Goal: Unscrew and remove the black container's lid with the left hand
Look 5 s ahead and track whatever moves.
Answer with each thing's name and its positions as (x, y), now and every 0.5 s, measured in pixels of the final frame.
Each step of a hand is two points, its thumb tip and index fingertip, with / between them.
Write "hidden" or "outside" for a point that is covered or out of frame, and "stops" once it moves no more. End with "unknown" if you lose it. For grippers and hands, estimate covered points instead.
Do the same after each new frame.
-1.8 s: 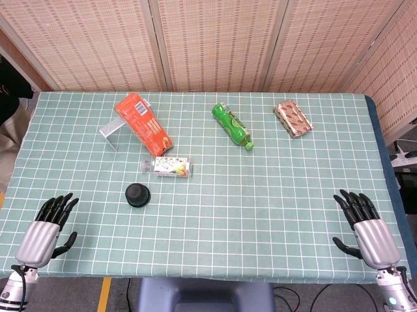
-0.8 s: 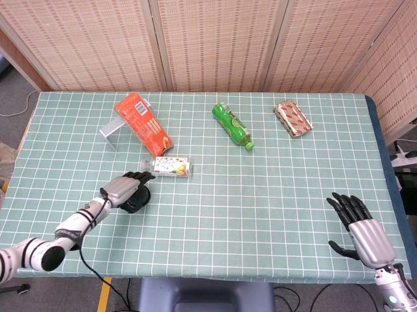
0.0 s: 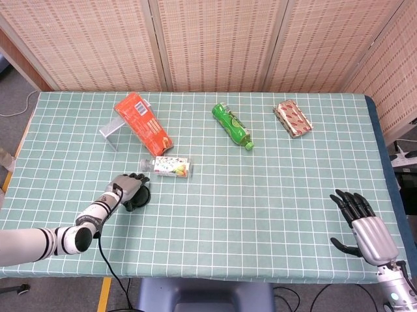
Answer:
black container lid: (137, 194) (136, 196) (136, 196) (136, 196) (137, 197) (137, 198) (138, 198) (140, 189) (138, 166) (132, 168) (112, 189)
black container base with dice: (138, 196) (138, 197) (138, 198) (138, 198) (139, 199) (139, 200) (140, 199) (143, 191) (142, 168) (136, 170) (115, 191)
left robot hand: (131, 210)/(149, 179) (126, 211)/(145, 180) (128, 212)/(145, 183) (128, 211)/(146, 184) (128, 212)/(147, 185) (128, 213)/(147, 186) (129, 212)/(147, 185) (134, 205)/(148, 177) (134, 183)/(141, 154) (129, 184)/(136, 156) (109, 203)/(120, 176)

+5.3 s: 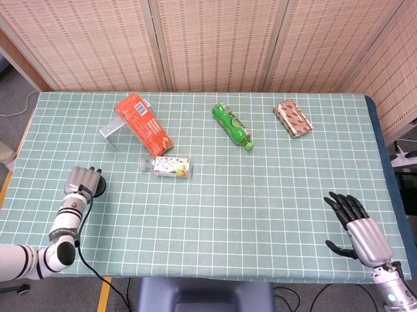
black container lid: (91, 184) (92, 187) (111, 191) stops
black container base with dice: (94, 186) hidden (113, 193) stops
left robot hand: (91, 198)/(100, 170) (93, 200)/(104, 174) (106, 207)/(117, 178) (102, 209)/(115, 181) (102, 211)/(117, 181) (100, 210)/(117, 178) (100, 210)/(118, 175) (102, 209)/(120, 174) (104, 209)/(122, 174) (104, 206)/(123, 169) (99, 208)/(117, 172)

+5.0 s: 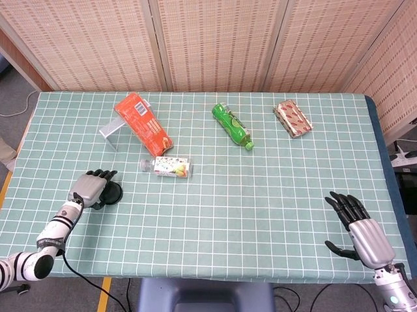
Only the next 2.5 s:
black container lid: (109, 193) (110, 191) (104, 181) (83, 184) (82, 189) (82, 189)
left robot hand: (99, 208)/(117, 172) (102, 206)/(115, 178) (97, 196)/(108, 168) (77, 198)/(85, 167) (75, 200)/(81, 163) (73, 194)/(74, 155)

